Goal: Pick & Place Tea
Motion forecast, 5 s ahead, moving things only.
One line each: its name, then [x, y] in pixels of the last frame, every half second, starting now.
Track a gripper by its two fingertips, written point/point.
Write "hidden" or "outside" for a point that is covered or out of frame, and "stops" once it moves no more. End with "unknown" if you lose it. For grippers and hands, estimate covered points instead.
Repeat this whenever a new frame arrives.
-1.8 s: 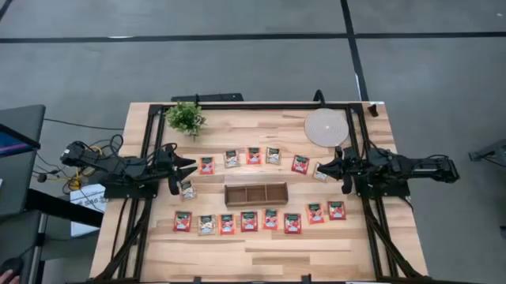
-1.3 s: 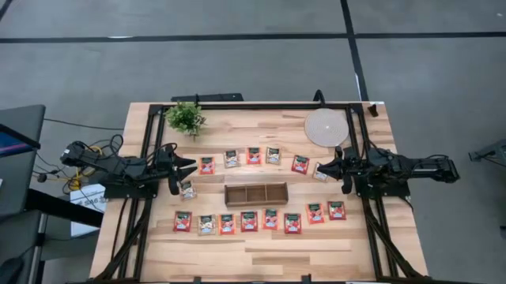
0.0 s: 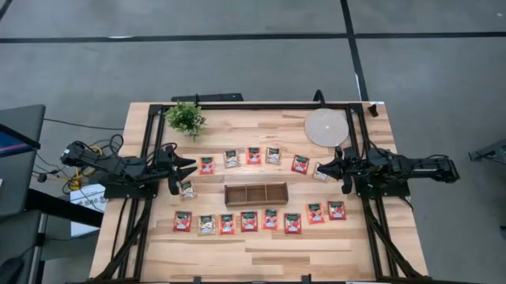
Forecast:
robot's left gripper: [197, 162]/[197, 168] [187, 152]/[185, 158] [194, 155]/[194, 161] [192, 153]/[192, 159] [192, 154]/[193, 160] [192, 152]/[192, 159] [187, 143]/[187, 150] [199, 152]/[201, 159] [203, 171]/[204, 178] [207, 175]/[208, 182] [208, 172]/[209, 180]
robot's right gripper: [317, 169]/[317, 169] [321, 160]/[321, 160] [328, 154]/[328, 154] stops

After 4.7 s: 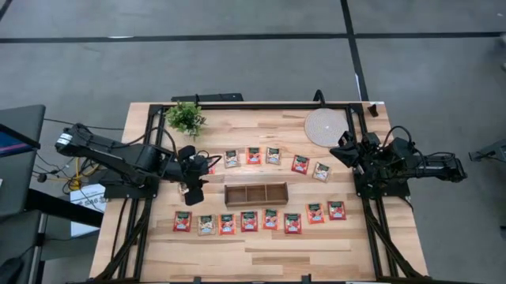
robot's left gripper: [208, 174]/[209, 182] [208, 167]/[210, 177] [208, 169]/[210, 178] [206, 169]/[207, 179] [205, 165]/[207, 179] [204, 163]/[210, 178] [213, 155]/[215, 170] [211, 155]/[211, 169] [208, 149]/[210, 162] stops

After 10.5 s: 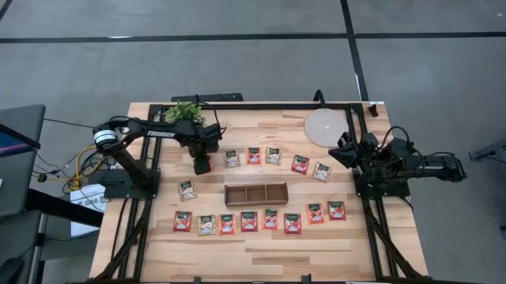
orange tea packet: [203, 163] [205, 162] [206, 159] [209, 156] [217, 157] [230, 168] [236, 178] [236, 183] [236, 188] stops
robot's left gripper: [202, 158]/[203, 162] [204, 158]/[205, 161] [205, 157]/[205, 157] [205, 151]/[205, 151] [210, 152]/[210, 153] [225, 162]/[225, 162] [237, 177]/[237, 177] [233, 192]/[233, 192] [230, 184]/[230, 184] stops

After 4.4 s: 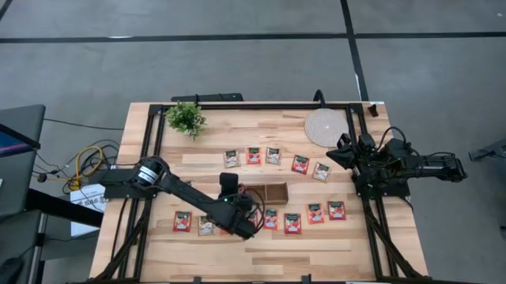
robot's left gripper: [231, 184]/[231, 184] [231, 187]/[231, 187] [231, 184]/[232, 184] [231, 182]/[231, 183] [230, 181]/[231, 186] [228, 192]/[229, 198] [230, 224]/[232, 231] [218, 219]/[221, 225] [220, 219]/[222, 225] [222, 213]/[225, 218] [221, 213]/[224, 218]

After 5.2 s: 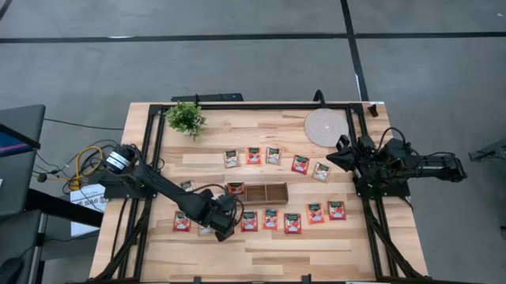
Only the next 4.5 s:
orange tea packet: [227, 224] [227, 224] [227, 224] [229, 224] [233, 223] [238, 216] [241, 211] hidden hidden hidden
robot's left gripper: [220, 213]/[223, 218] [220, 212]/[223, 218] [220, 214]/[223, 219] [222, 217]/[222, 217] [225, 220]/[225, 220] [222, 219]/[222, 219] [234, 190]/[234, 190] [232, 181]/[232, 182] stops

